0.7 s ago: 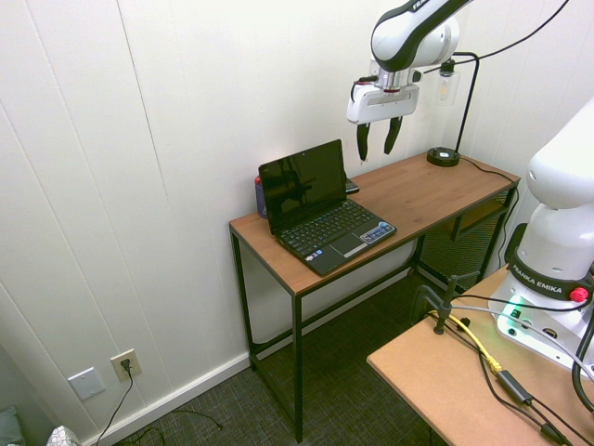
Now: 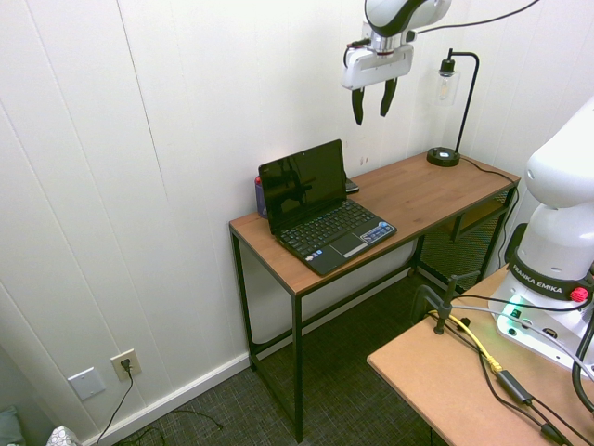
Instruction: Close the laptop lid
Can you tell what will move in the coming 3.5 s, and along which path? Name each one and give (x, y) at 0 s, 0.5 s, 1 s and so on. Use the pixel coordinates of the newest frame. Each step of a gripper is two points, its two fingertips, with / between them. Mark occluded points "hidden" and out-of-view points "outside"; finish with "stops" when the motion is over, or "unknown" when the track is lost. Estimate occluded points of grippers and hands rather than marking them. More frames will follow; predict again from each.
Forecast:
black laptop: (321, 208) (321, 208) (321, 208) (321, 208) (321, 208) (323, 209) (329, 218) (334, 229)
robot gripper: (359, 125)/(382, 116) (314, 123)/(337, 115) (276, 124)/(297, 116) (277, 141)/(292, 137) (283, 154)/(289, 153) (292, 170)/(295, 169) (306, 189)/(309, 188) (321, 210)/(323, 210)

